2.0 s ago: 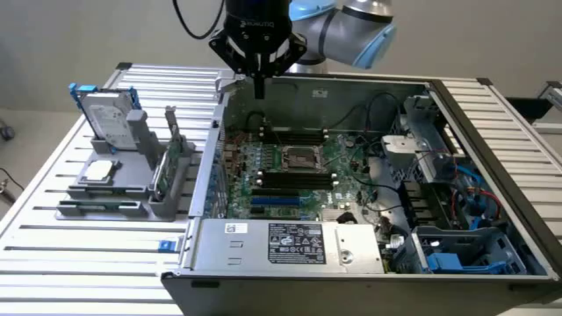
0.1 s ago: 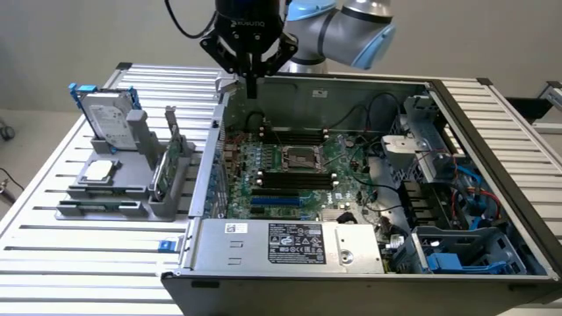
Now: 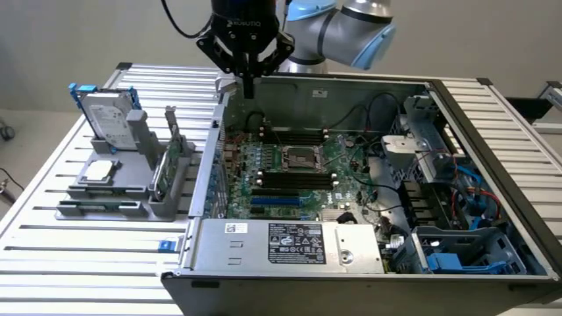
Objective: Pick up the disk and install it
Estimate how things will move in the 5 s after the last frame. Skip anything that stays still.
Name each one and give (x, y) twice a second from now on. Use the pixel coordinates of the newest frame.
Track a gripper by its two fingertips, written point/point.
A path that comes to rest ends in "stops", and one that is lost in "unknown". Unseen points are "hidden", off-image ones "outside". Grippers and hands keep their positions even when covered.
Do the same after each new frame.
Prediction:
gripper: (250, 97)/(250, 97) (235, 96)/(235, 96) (221, 92)/(221, 92) (208, 88)/(207, 88) (194, 85)/(194, 85) (182, 84)/(181, 84) (169, 83)/(169, 83) (157, 82)/(157, 82) (145, 82)/(144, 82) (132, 82)/(132, 82) (120, 81)/(120, 81)

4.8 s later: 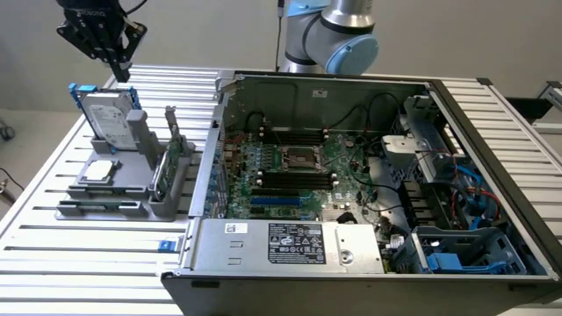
gripper: (125, 81)/(125, 81) (113, 81)/(113, 81) (102, 79)/(102, 79) (92, 76)/(92, 76) (88, 74)/(88, 74) stops

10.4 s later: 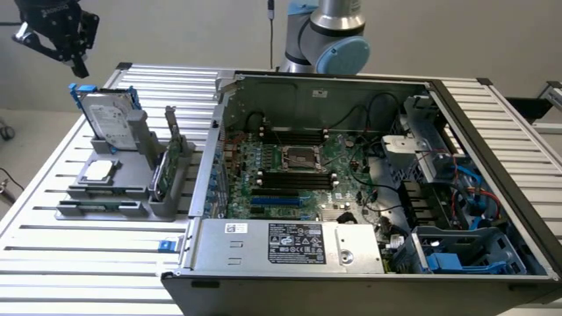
gripper: (83, 77)/(83, 77) (84, 77)/(83, 77) (84, 77)/(84, 78) (84, 77)/(84, 78) (84, 78)/(84, 78) (85, 77)/(84, 79) (87, 75)/(82, 83) (89, 75)/(81, 88) (90, 79)/(83, 93) (92, 83)/(85, 97) (94, 87)/(87, 101)

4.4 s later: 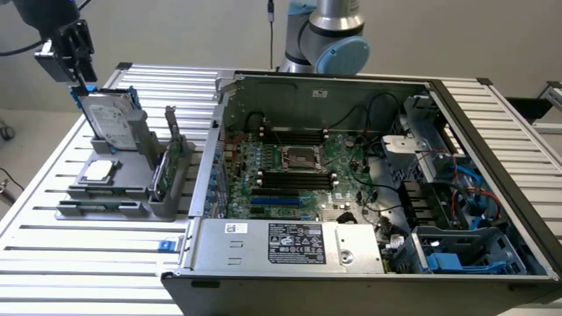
gripper: (92, 82)/(85, 96) (94, 86)/(86, 100) (95, 90)/(88, 104) (97, 93)/(88, 107) (97, 94)/(89, 108) (98, 96)/(90, 110) stops

